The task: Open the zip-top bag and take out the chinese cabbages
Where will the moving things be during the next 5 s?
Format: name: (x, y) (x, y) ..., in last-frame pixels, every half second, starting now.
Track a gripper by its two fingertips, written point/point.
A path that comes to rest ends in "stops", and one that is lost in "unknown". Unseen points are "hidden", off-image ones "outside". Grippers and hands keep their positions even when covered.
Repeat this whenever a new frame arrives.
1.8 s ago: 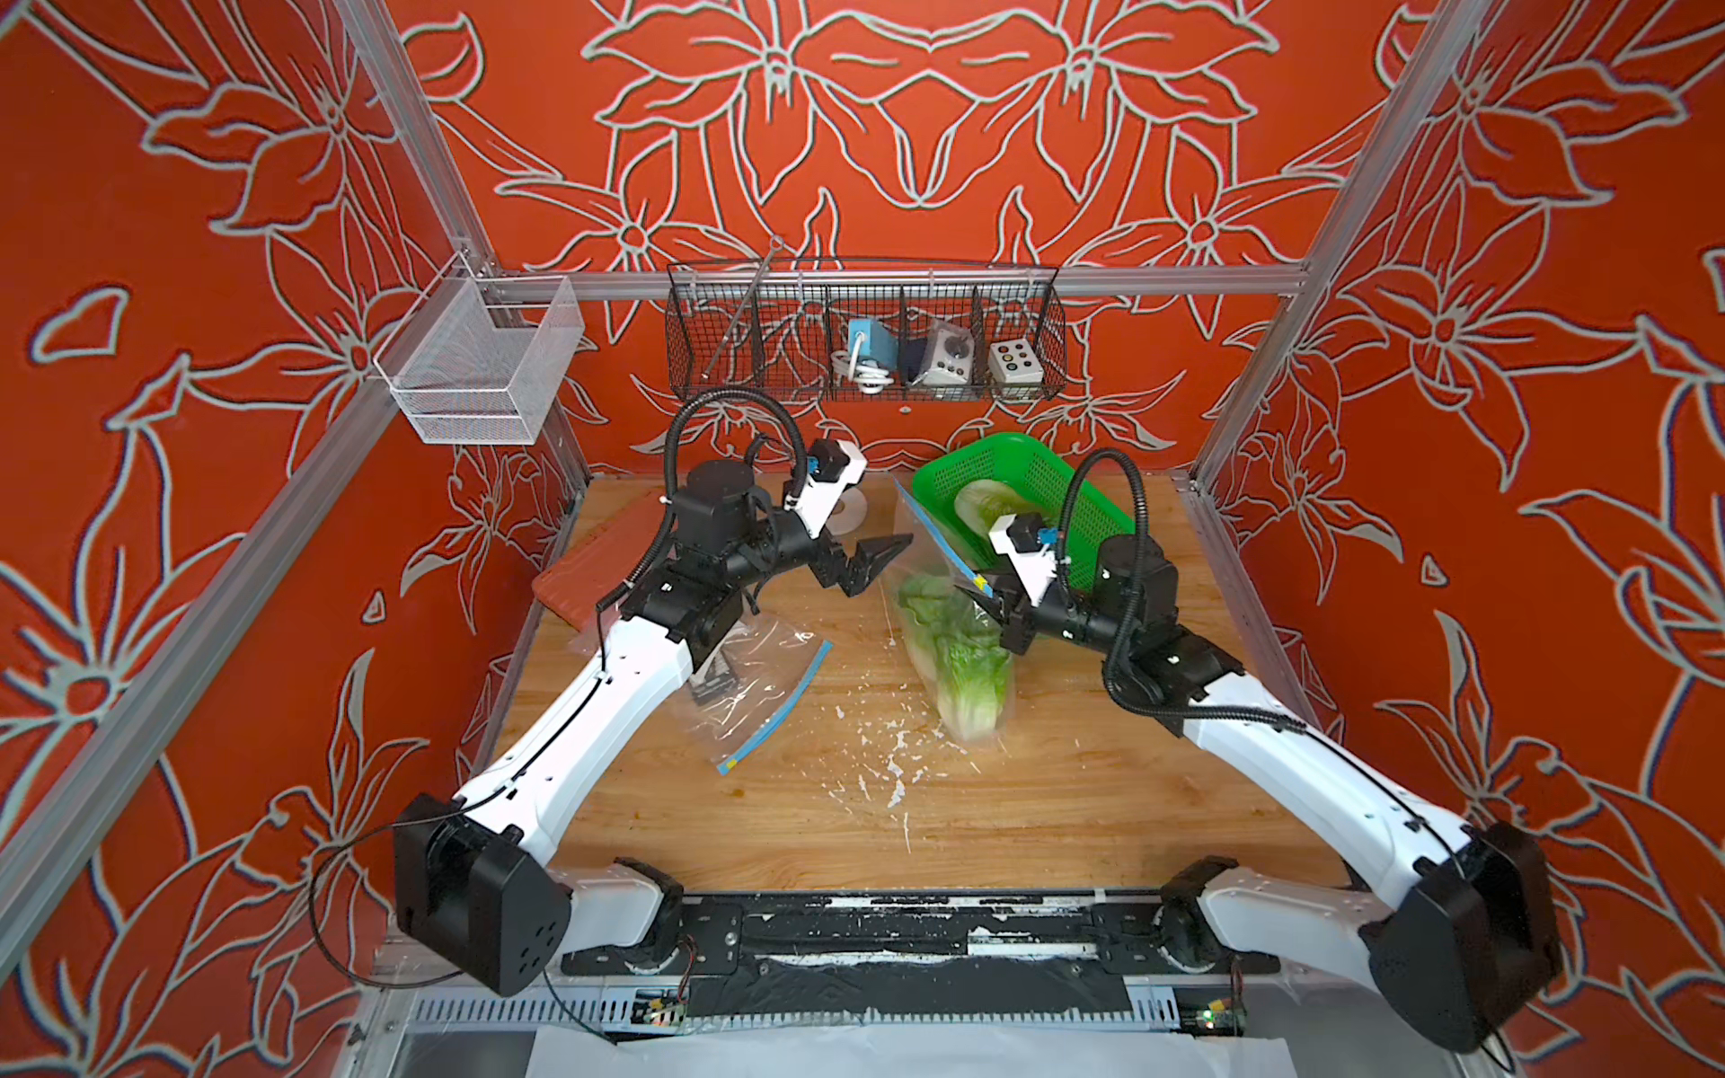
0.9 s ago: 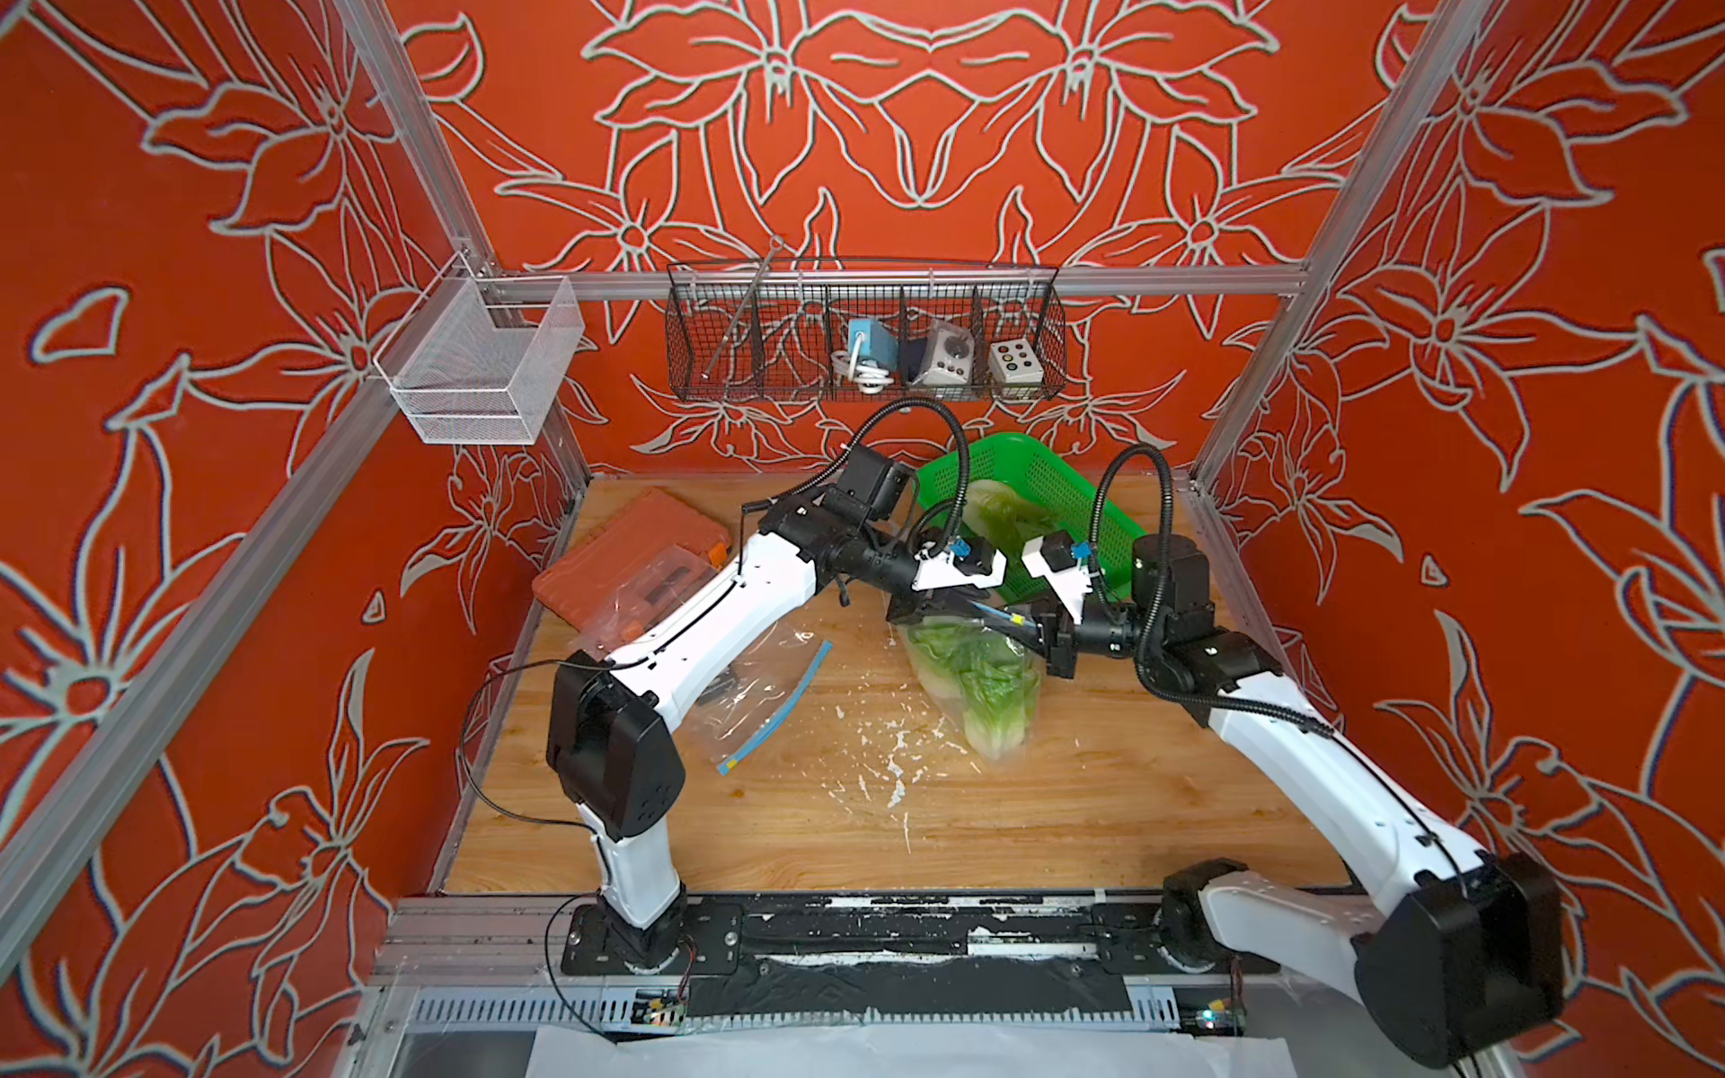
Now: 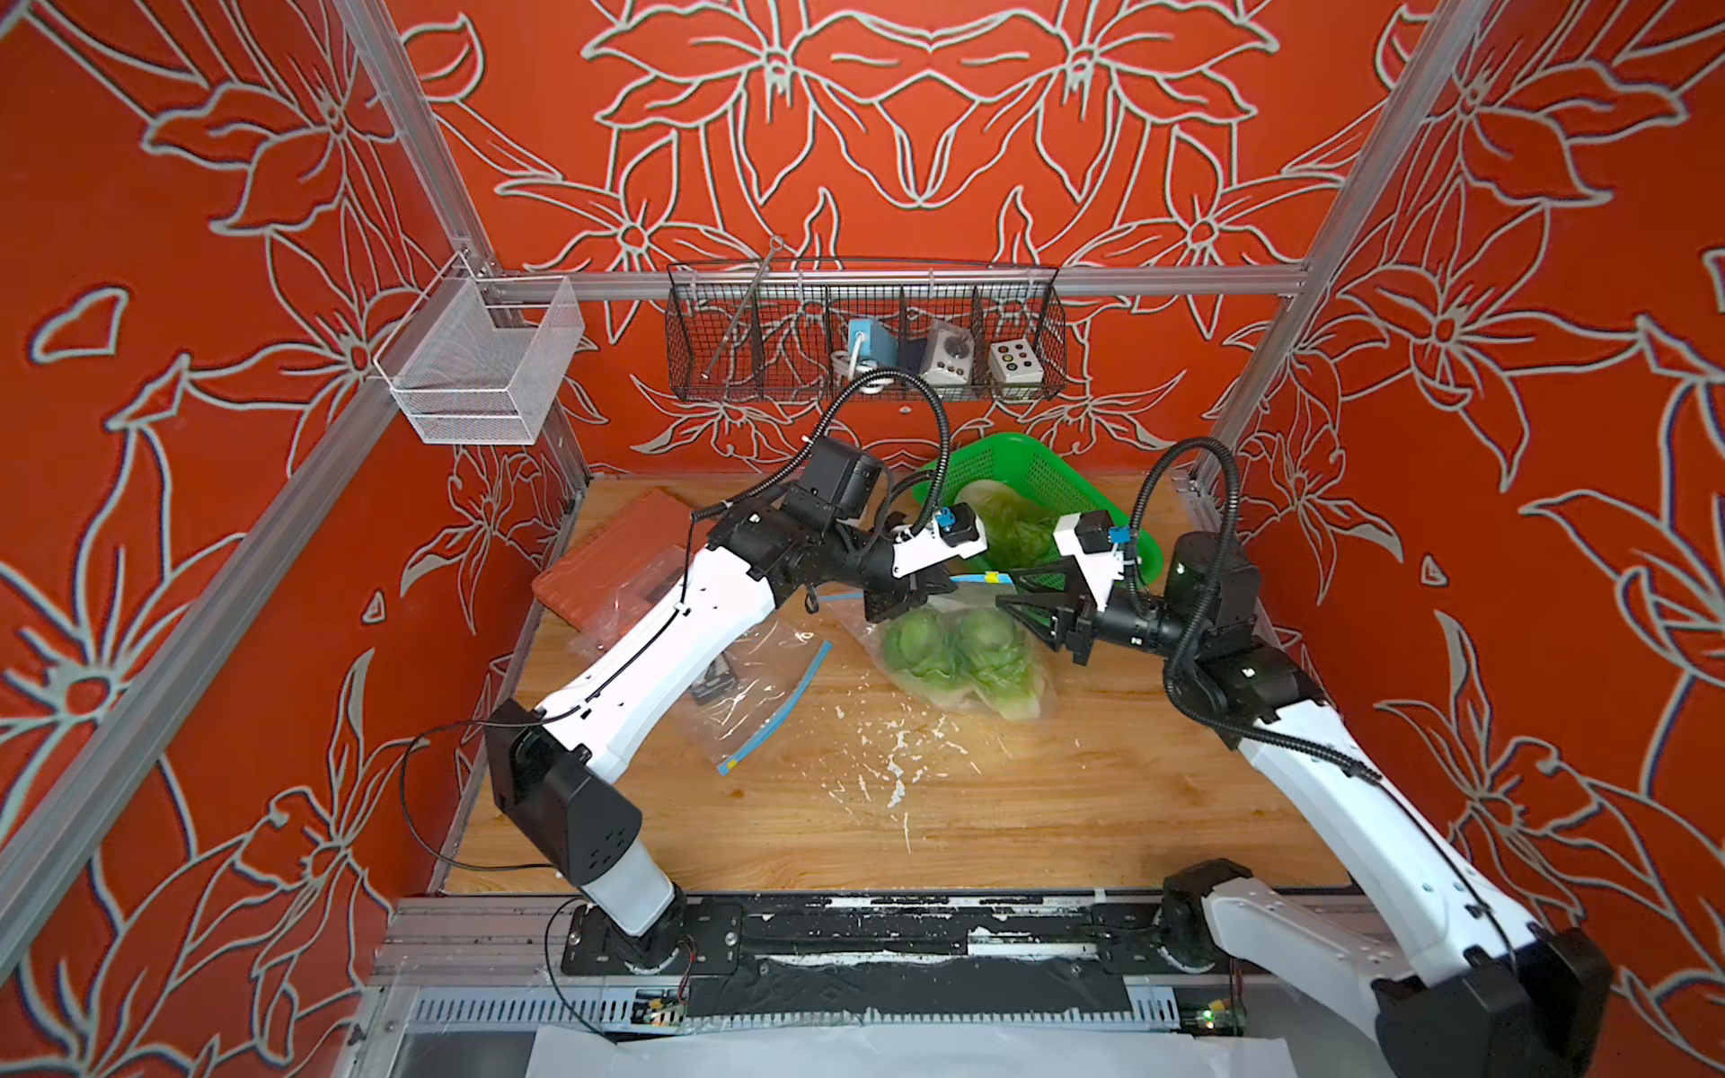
clear zip-top bag with blue zipper and white label: (954, 644) (947, 646) (943, 648) (943, 650) (943, 652) (943, 652) (946, 650) (955, 634) (964, 617) (960, 614) (913, 603)
chinese cabbage: (1000, 663) (991, 666) (987, 669) (988, 670) (989, 671) (989, 671) (989, 669) (998, 658) (1007, 643) (1003, 641) (953, 641)
chinese cabbage: (922, 652) (915, 652) (911, 653) (911, 655) (911, 657) (911, 655) (913, 653) (923, 647) (934, 649) (931, 647) (881, 642)
robot's left gripper: (954, 587)/(954, 588) (936, 587)/(936, 588) (939, 586)/(939, 587) (971, 581)/(972, 620) (981, 585)/(981, 607) (982, 588)/(982, 601) (982, 589)/(982, 593) (928, 578)/(929, 582) (869, 599)/(870, 602) (850, 594)/(851, 597) (821, 564)/(823, 567)
robot's right gripper: (997, 600)/(1008, 578) (971, 588)/(973, 580) (971, 594)/(971, 593) (977, 598)/(977, 598) (980, 600)/(980, 600) (981, 602)/(981, 602) (986, 597)/(986, 597) (1017, 564)/(1017, 564) (1043, 543)/(1043, 543) (1039, 542)/(1039, 542) (981, 533)/(981, 533)

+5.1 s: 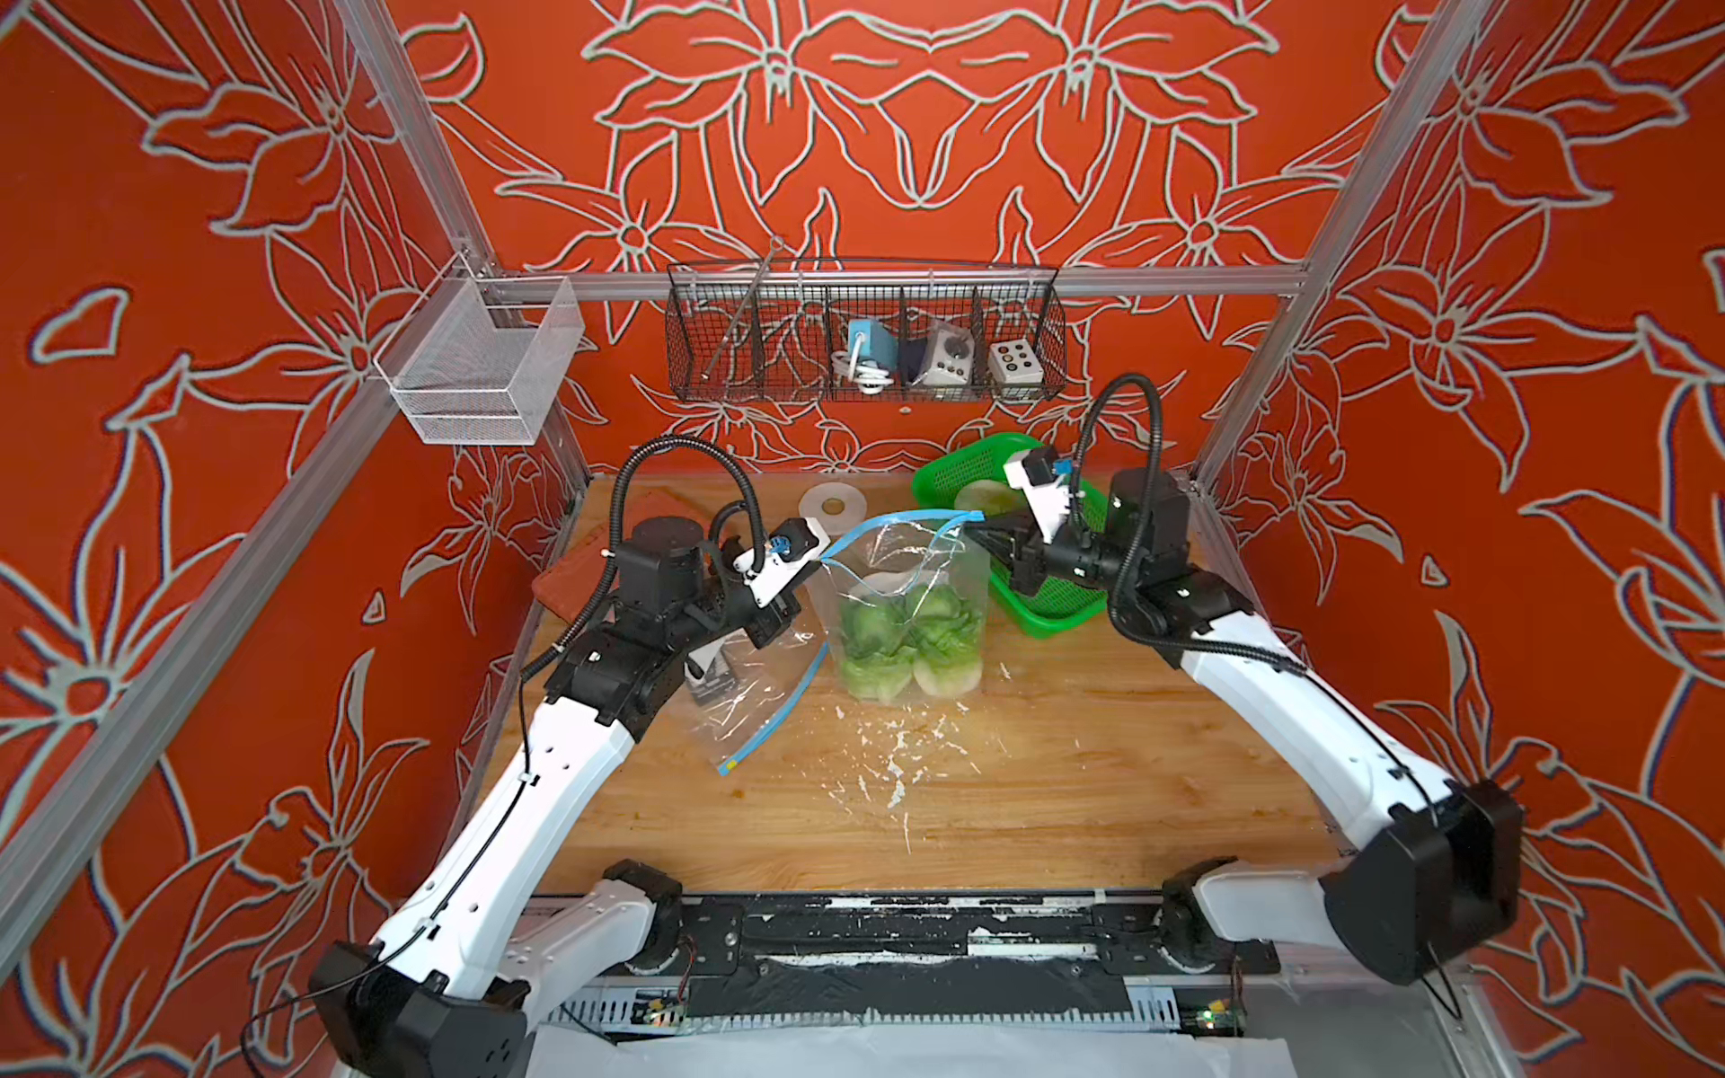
clear zip-top bag with blue zipper and white label: (906, 601) (873, 561) (907, 635) (906, 655) (897, 662) (891, 654) (886, 643) (884, 624) (898, 626) (918, 654) (925, 658)
chinese cabbage: (946, 641) (908, 571) (922, 636) (915, 659) (903, 671) (896, 664) (891, 652) (887, 624) (898, 605) (917, 617) (922, 620)
chinese cabbage: (873, 641) (846, 593) (867, 667) (870, 684) (868, 687) (865, 679) (861, 670) (858, 652) (872, 651) (895, 677) (903, 682)
robot's left gripper: (817, 561)/(819, 564) (818, 547)/(820, 550) (864, 644)/(864, 645) (882, 647)/(882, 648) (883, 650)/(883, 651) (883, 651)/(884, 652) (885, 656)/(885, 658) (886, 658)/(887, 660) (843, 569)/(885, 614) (818, 646)/(863, 629) (828, 680)/(859, 637)
robot's right gripper: (965, 527)/(965, 527) (928, 483)/(929, 483) (1017, 587)/(1053, 564) (951, 665)/(968, 656) (928, 645)/(943, 643) (918, 645)/(933, 647) (895, 620)/(918, 627) (871, 591)/(883, 596) (918, 602)/(918, 602) (947, 634)/(948, 634) (949, 638)/(949, 638)

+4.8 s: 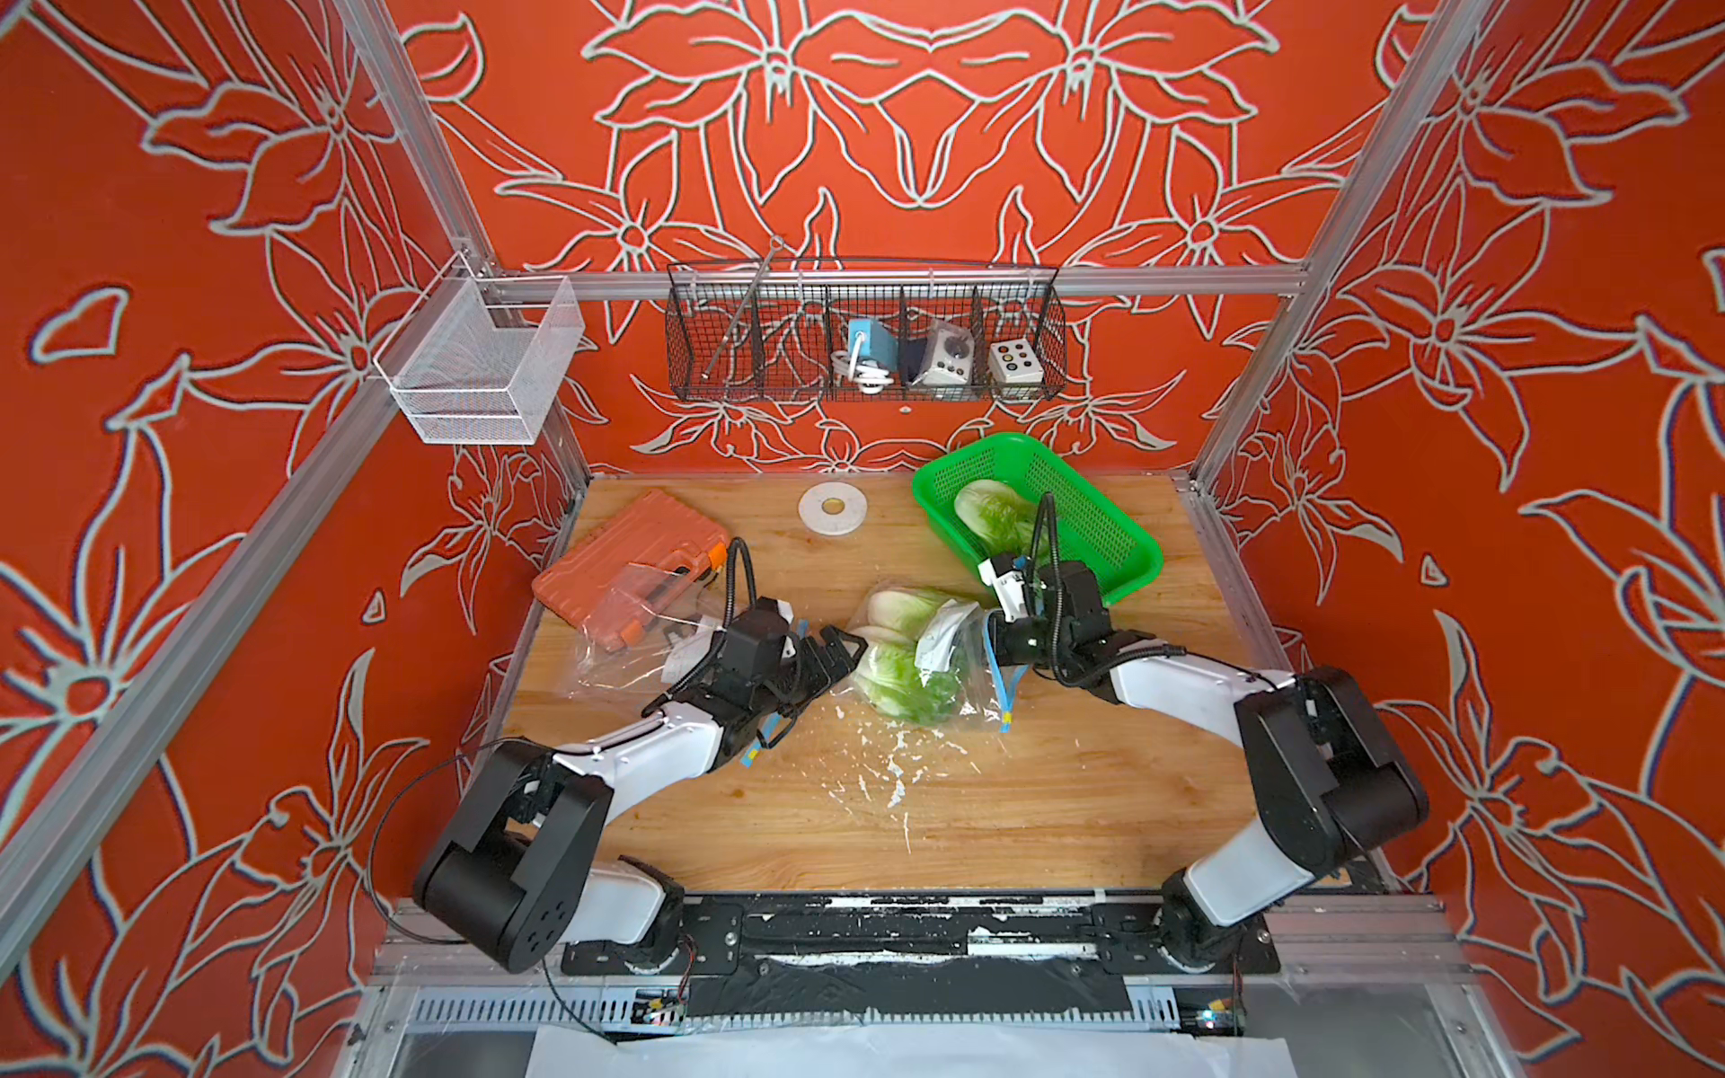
clear zip-top bag with blue zipper and white label: (924, 658) (927, 659) (929, 660) (921, 656) (905, 648) (890, 640) (903, 639) (908, 649) stops
chinese cabbage: (922, 620) (923, 621) (924, 622) (938, 627) (961, 633) (984, 640) (1092, 542) (1094, 501) (1043, 466) (1044, 474) (1045, 482)
chinese cabbage: (903, 682) (903, 683) (903, 684) (894, 679) (878, 669) (863, 660) stops
robot's left gripper: (824, 676)/(863, 643) (846, 683)/(871, 633) (862, 669)/(874, 644) (864, 668)/(875, 645) (851, 666)/(859, 643) (816, 649)/(822, 627) (805, 636)/(813, 617) (809, 633)/(820, 617) stops
robot's right gripper: (949, 638)/(949, 638) (947, 640)/(947, 640) (943, 645)/(956, 648) (933, 634)/(934, 634) (956, 642)/(956, 642) (1003, 645)/(1003, 645) (1095, 567)/(1095, 567) (1086, 504)/(1086, 505) (1041, 461)/(1042, 461) (1058, 477)/(1090, 487) (1054, 591)/(1075, 597)

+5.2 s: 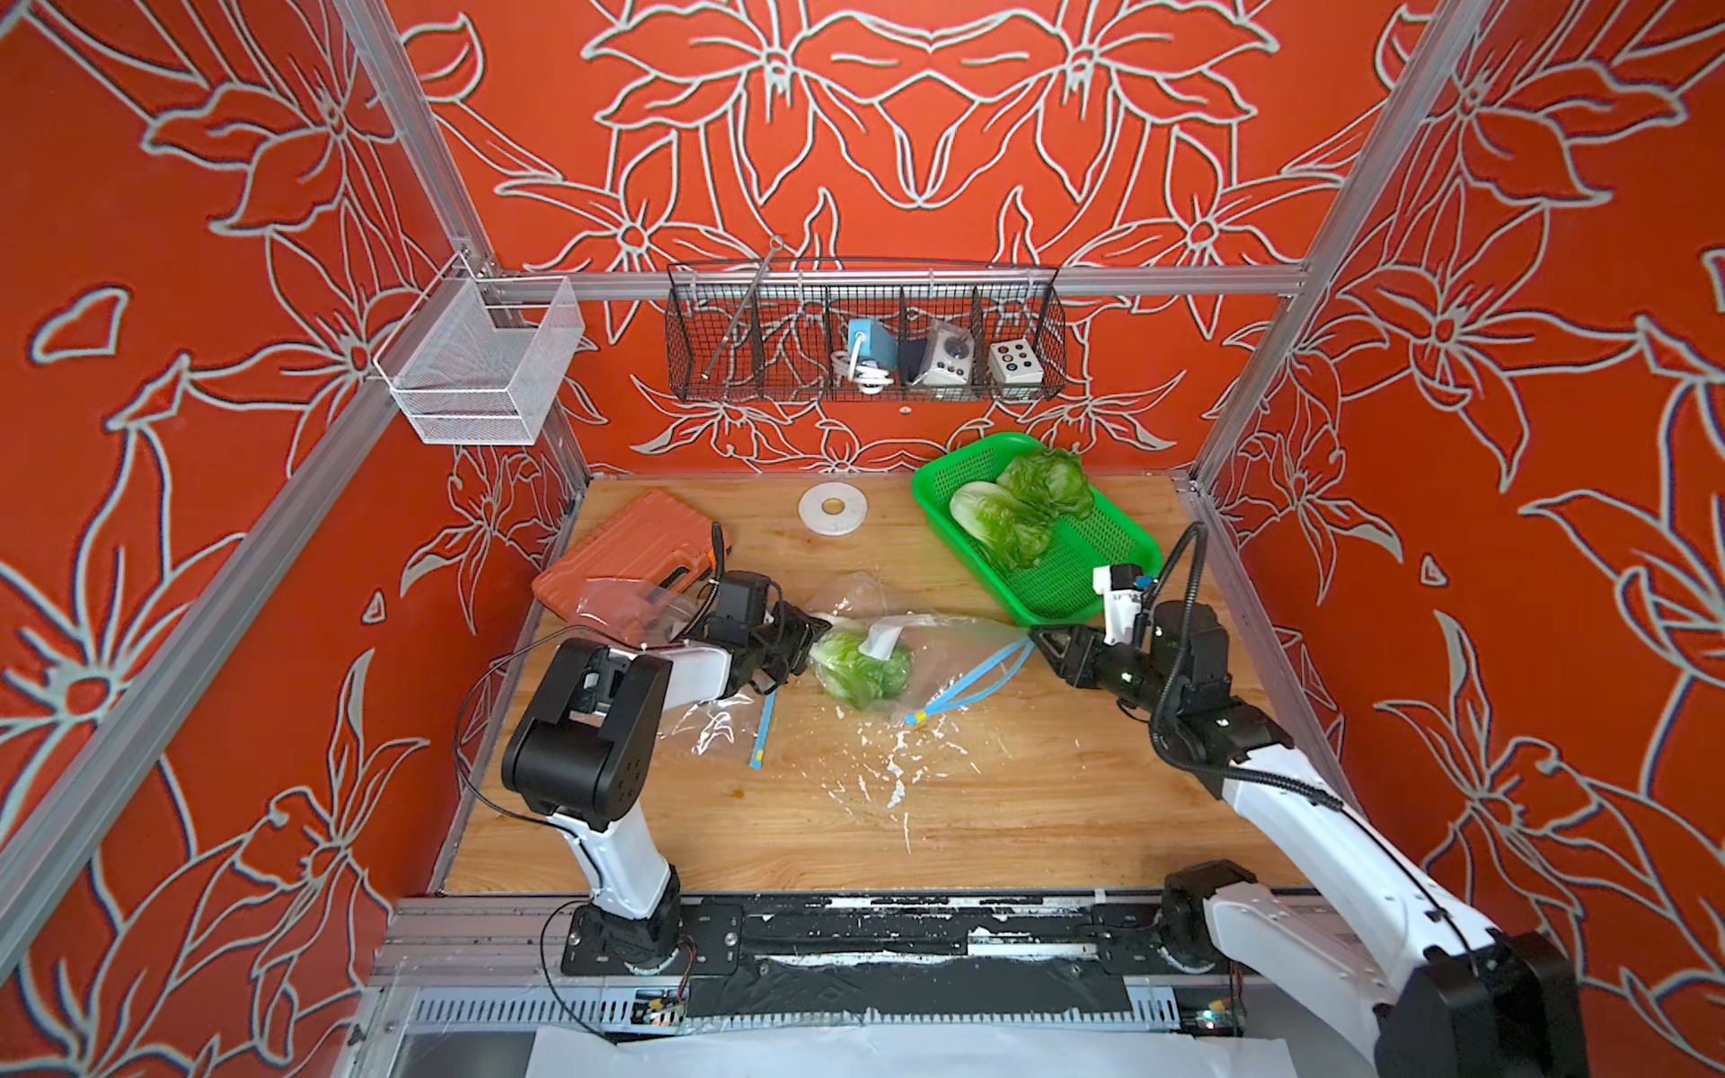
clear zip-top bag with blue zipper and white label: (914, 652) (909, 652) (900, 653) (887, 655) (879, 652) (876, 649) (885, 653) (888, 659) stops
chinese cabbage: (860, 666) (861, 667) (862, 668) (860, 668) (857, 671) (860, 666) (872, 667) (878, 673) (885, 679) stops
robot's right gripper: (1031, 630)/(1044, 632) (986, 666)/(992, 666) (936, 667)/(948, 666) (894, 673)/(912, 671) (869, 669)/(893, 671) (873, 667)/(874, 667) (890, 675)/(891, 674) (894, 675)/(895, 675) (911, 686)/(912, 685) stops

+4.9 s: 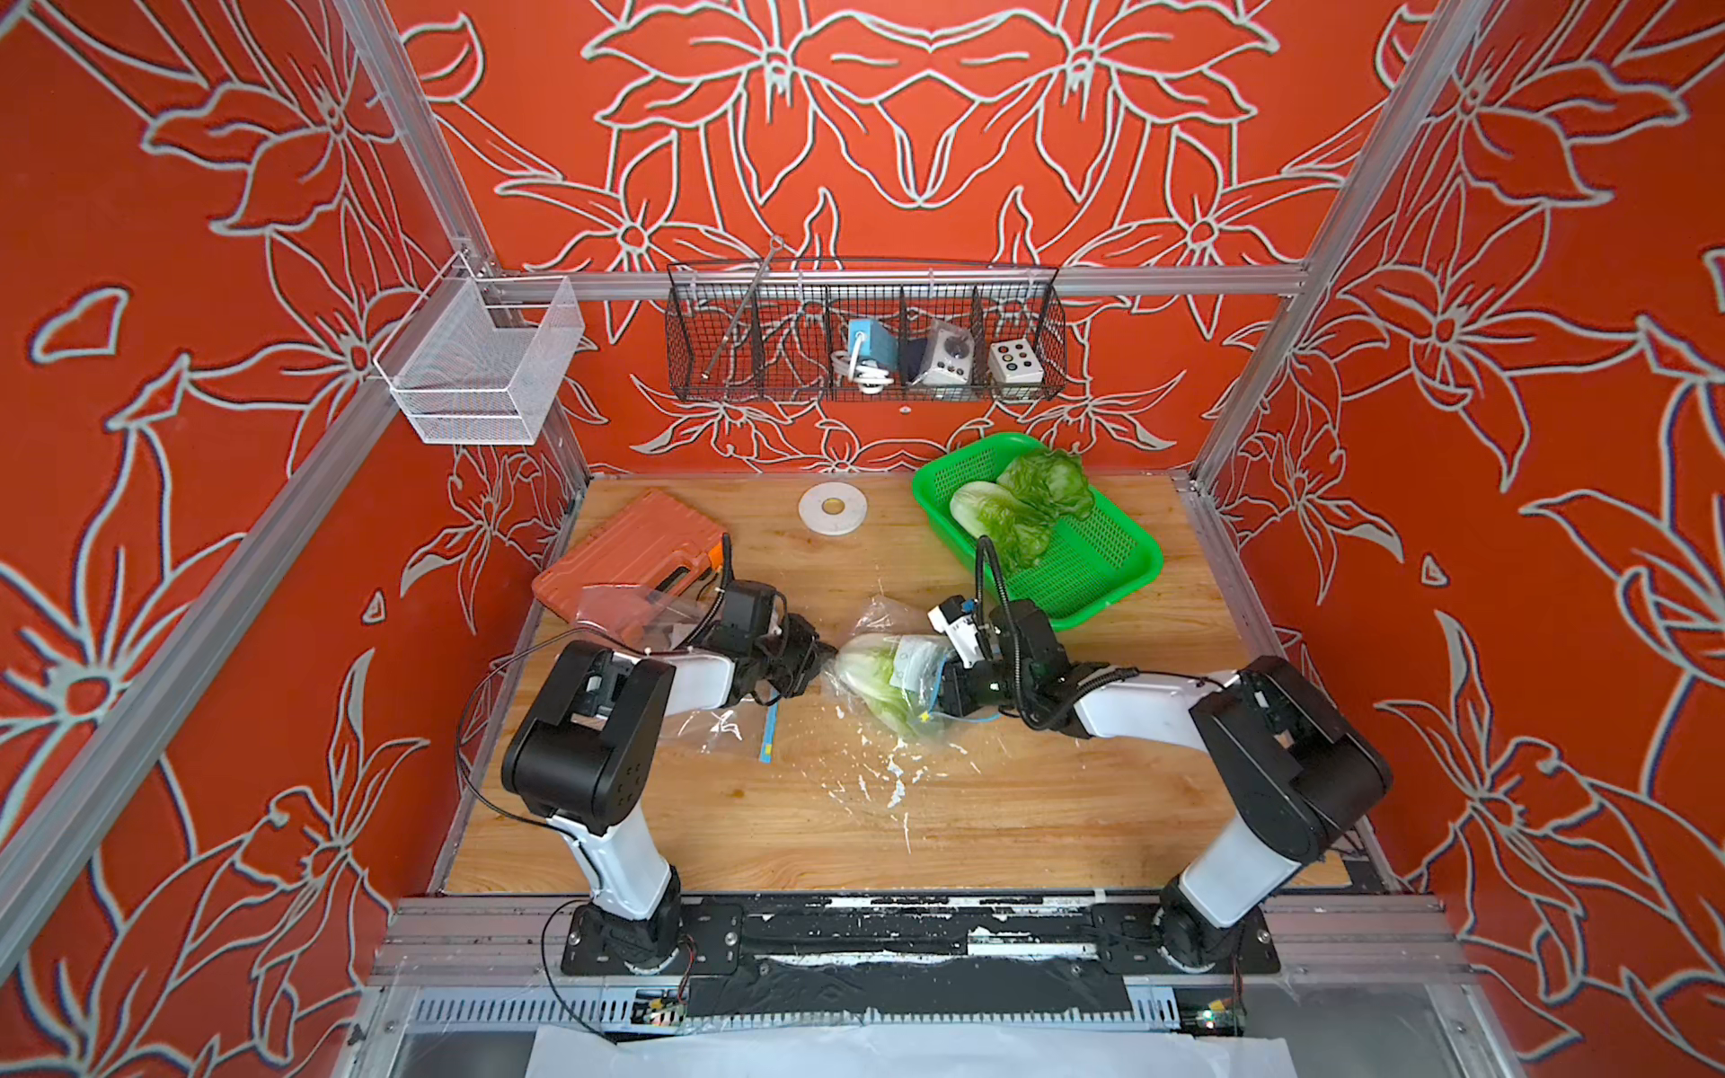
chinese cabbage: (887, 679) (919, 681) (934, 670) (937, 650) (928, 646) (919, 654) (924, 660) (963, 649) (1057, 603) (1076, 548) (1067, 565)
robot's left gripper: (835, 651)/(835, 650) (820, 637)/(821, 637) (800, 636)/(807, 617) (827, 675)/(848, 621) (843, 668)/(857, 611) (856, 639)/(859, 630) (834, 622)/(834, 621) (809, 612)/(810, 611) (787, 615)/(788, 614) (768, 598)/(818, 565) (771, 579)/(824, 551)
robot's right gripper: (912, 687)/(913, 687) (935, 685)/(935, 685) (969, 691)/(969, 691) (953, 657)/(954, 657) (932, 656)/(933, 656) (921, 666)/(923, 666) (939, 672)/(940, 672) (975, 666)/(976, 666) (1080, 612)/(1082, 612) (1080, 534)/(1081, 535) (1065, 523)/(1100, 541)

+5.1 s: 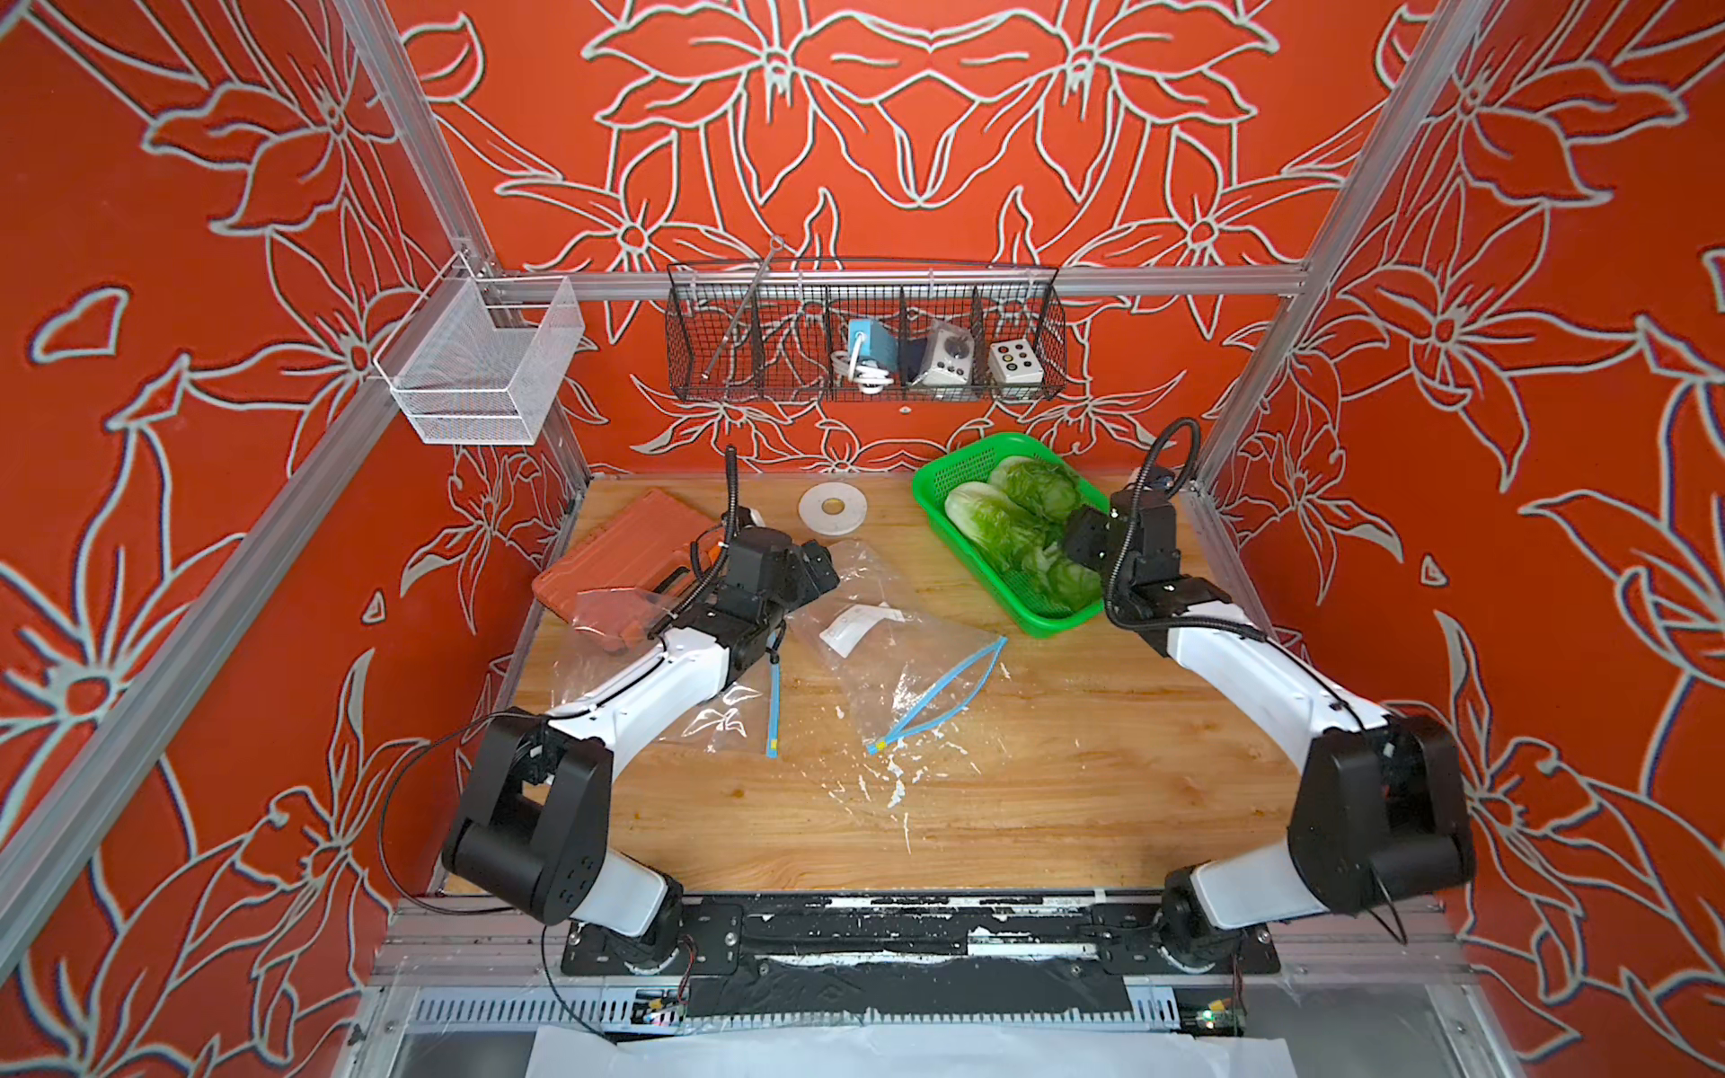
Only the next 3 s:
robot's left gripper: (772, 578)/(825, 551) (782, 577)/(835, 555) (783, 570)/(842, 568) (715, 606)/(783, 607) (647, 670)/(715, 665) (678, 640)/(742, 643) (682, 640)/(745, 642)
robot's right gripper: (1073, 514)/(1109, 531) (1095, 512)/(1114, 520) (1069, 526)/(1094, 536) (1077, 532)/(1136, 540) (1144, 643)/(1216, 660) (1120, 636)/(1189, 644) (1102, 630)/(1167, 631)

